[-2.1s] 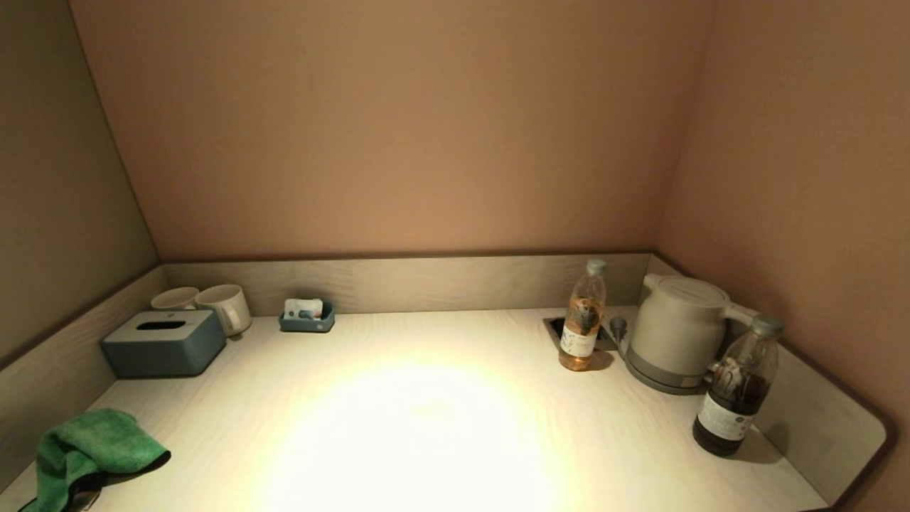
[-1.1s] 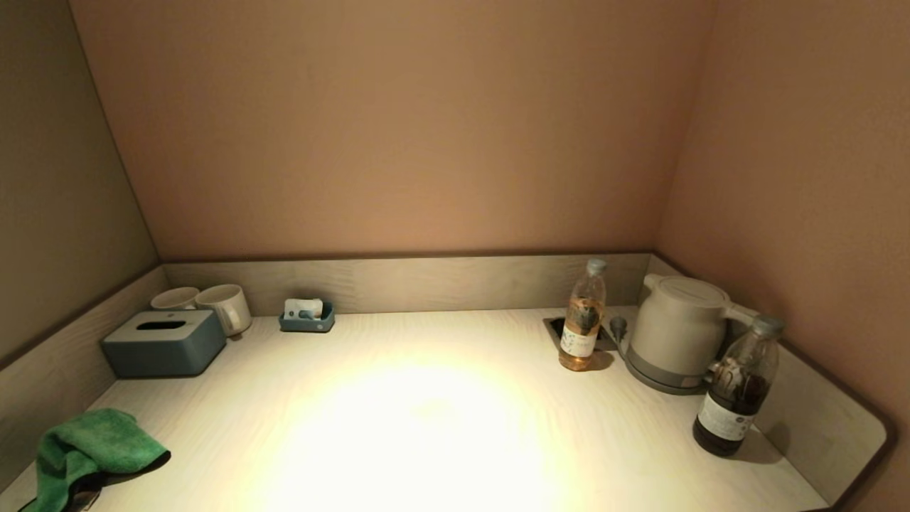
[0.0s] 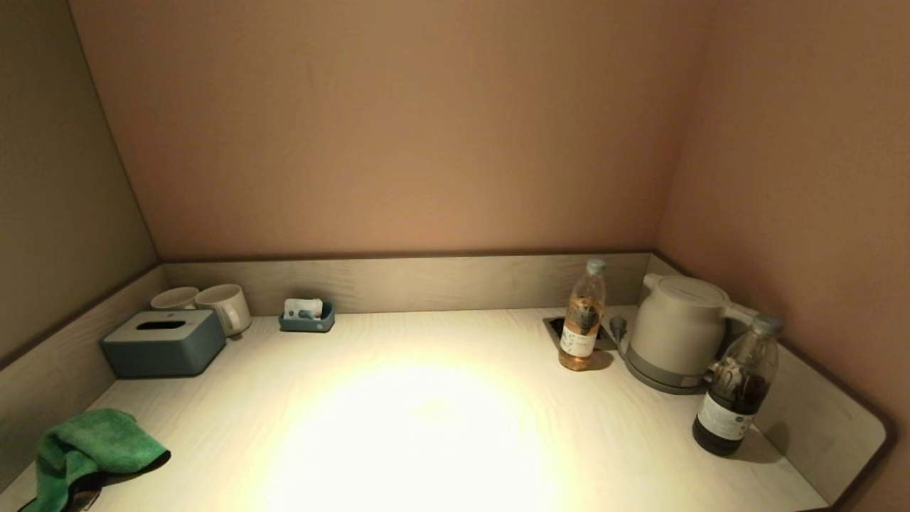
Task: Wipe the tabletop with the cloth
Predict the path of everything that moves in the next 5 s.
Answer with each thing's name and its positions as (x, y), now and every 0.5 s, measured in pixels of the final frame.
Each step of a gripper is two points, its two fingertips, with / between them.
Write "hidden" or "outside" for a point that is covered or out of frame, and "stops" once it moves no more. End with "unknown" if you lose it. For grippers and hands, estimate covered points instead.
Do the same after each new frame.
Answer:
robot's left gripper: outside (5, 409)/(8, 407) (54, 437)/(57, 435) (92, 414)/(95, 412) (89, 398)/(92, 396) (64, 421)/(107, 392) (39, 433)/(101, 388) (29, 452)/(99, 401) (33, 453)/(104, 400) (33, 443)/(101, 393) (73, 422)/(85, 413)

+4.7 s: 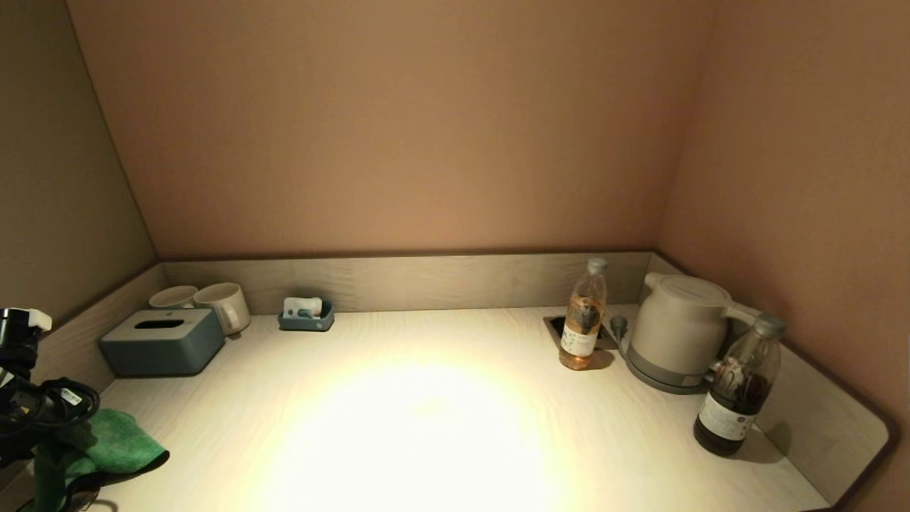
green cloth: (91, 454) (91, 456) (113, 437) (147, 407) (180, 378) (250, 386) (314, 394) (368, 398) (409, 396) (425, 403) (429, 409)
robot's left gripper: (47, 435)/(97, 399) (79, 419)/(82, 418) (80, 422)/(82, 420) (104, 360)/(106, 358) (166, 312)/(167, 311) (253, 308)/(254, 307) (337, 340)/(338, 340) (385, 348)/(386, 349) (426, 341)/(427, 341) (458, 358)/(459, 358) (458, 397)/(459, 397)

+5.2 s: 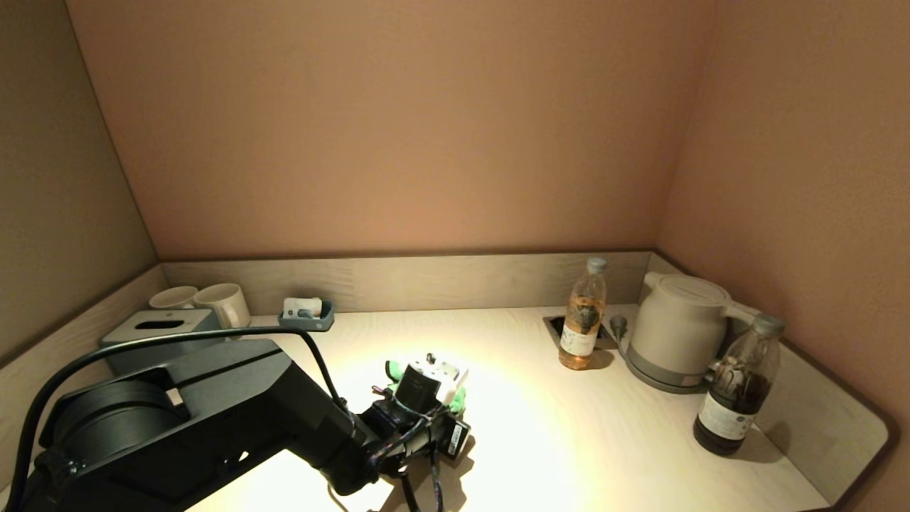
green cloth: (429, 408) (415, 418) (422, 417) (417, 415) (403, 413) (393, 414) (410, 416) (447, 404) (429, 390) (402, 401) (400, 419)
robot's left gripper: (459, 411)/(460, 412) (440, 421)/(442, 422) (463, 416)/(464, 417) (494, 383)/(495, 384) (447, 367)/(449, 368) (418, 391)/(419, 392) (472, 405)/(473, 405) (489, 375)/(491, 376) (429, 352)/(431, 352) (400, 366)/(402, 366) (395, 393)/(397, 393)

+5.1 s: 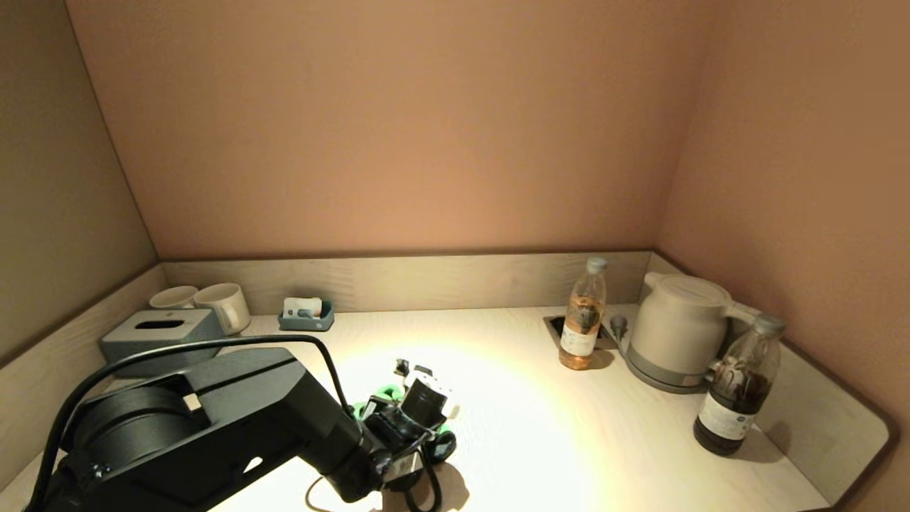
green cloth: (400, 424) (412, 424) (406, 409) (400, 394) (352, 394) (302, 390) (212, 383) (101, 411) (45, 456) (64, 462) (64, 464)
robot's left gripper: (406, 399)/(407, 399) (444, 396)/(445, 397) (458, 380)/(459, 381) (412, 355)/(414, 355) (352, 352)/(354, 353) (309, 324)/(310, 324) (211, 314)/(213, 314) (67, 332)/(70, 331) (25, 385)/(28, 384) (50, 409)/(52, 408) (50, 412)/(84, 400)

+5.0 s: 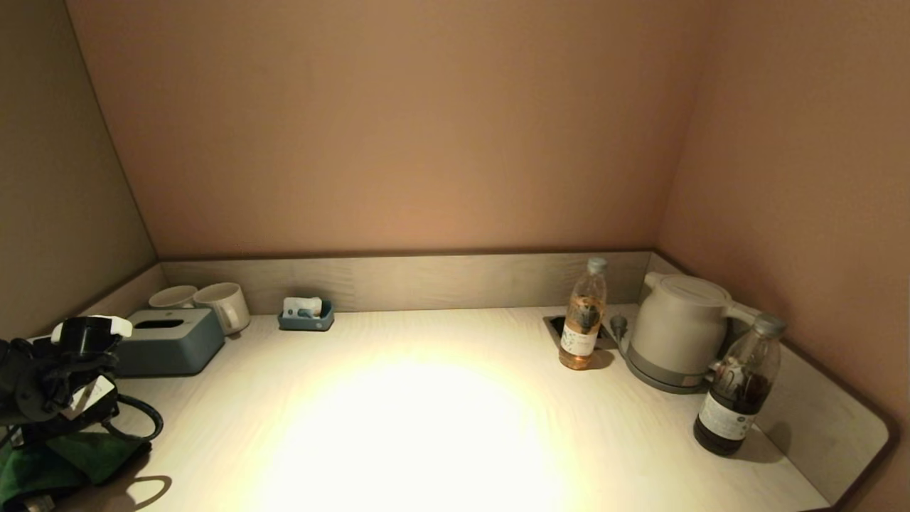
robot's left gripper: (50, 412)/(84, 400) (40, 375)/(107, 351) (44, 332)/(133, 306) (47, 260)/(126, 250) outside outside outside outside outside outside outside

